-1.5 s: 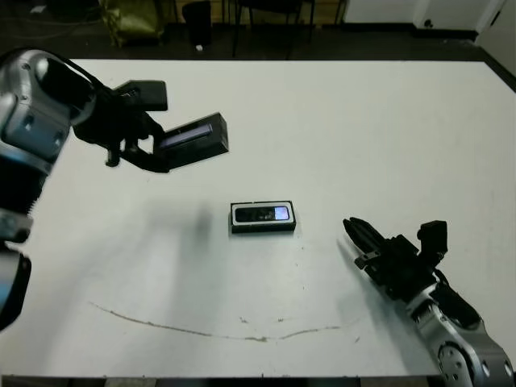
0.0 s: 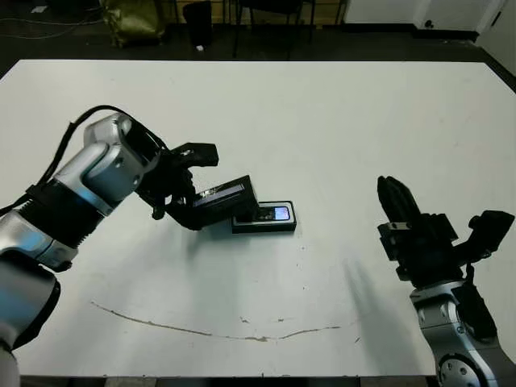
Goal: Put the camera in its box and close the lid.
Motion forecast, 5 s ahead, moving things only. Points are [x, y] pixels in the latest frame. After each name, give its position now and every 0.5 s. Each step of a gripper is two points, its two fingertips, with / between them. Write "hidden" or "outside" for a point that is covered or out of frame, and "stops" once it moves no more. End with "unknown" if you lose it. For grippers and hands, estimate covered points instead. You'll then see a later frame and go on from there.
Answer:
black box lid: [223, 201] [234, 203] [244, 205] [253, 207] [258, 209] [262, 210] [265, 211] [267, 213] [267, 214] stops
left gripper: [212, 225]/[205, 202] [222, 227]/[216, 205] [232, 230]/[226, 207] [241, 231]/[235, 208] [245, 231]/[241, 208] [248, 231]/[245, 208] [251, 231]/[247, 208] [253, 231]/[249, 208] [256, 235]/[256, 206] [260, 242]/[265, 202] [264, 248]/[275, 199]
right gripper: [381, 177]/[389, 177] [377, 182]/[385, 182] [374, 187]/[382, 187] [373, 191]/[381, 191] [374, 194]/[382, 194] [375, 196]/[383, 196] [380, 198]/[388, 199] [382, 200]/[390, 201] [381, 201]/[389, 202] stops

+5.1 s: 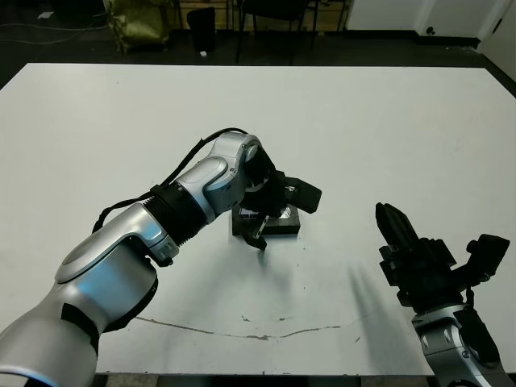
left gripper: [265, 249]/[277, 198] [263, 247]/[270, 196] [256, 246]/[259, 193] [228, 249]/[230, 195] [198, 253]/[187, 200] [209, 210]/[181, 174] [236, 186]/[226, 179] [271, 191]/[264, 189] [271, 201]/[264, 200] [264, 203]/[258, 202] [260, 204]/[253, 202]
right gripper: [378, 203]/[385, 203] [374, 202]/[381, 202] [372, 201]/[379, 201] [374, 201]/[381, 201] [370, 202]/[378, 202] [361, 207]/[369, 207] [350, 221]/[358, 221] [342, 222]/[350, 222] [340, 218]/[348, 218] [338, 214]/[346, 214] [338, 214]/[346, 214]

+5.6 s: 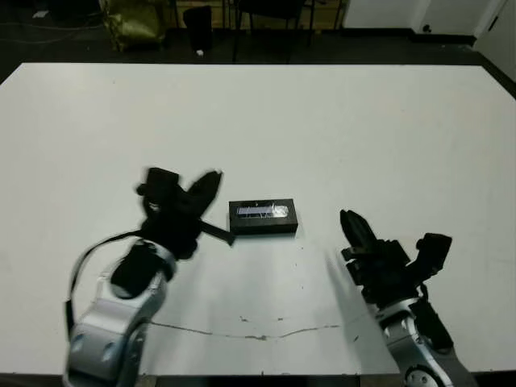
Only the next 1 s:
left gripper: [222, 172]/[215, 171] [116, 123]/[107, 123] [120, 155]/[112, 156]
right gripper: [342, 210]/[349, 210] [383, 161]/[391, 161] [381, 168]/[389, 168]

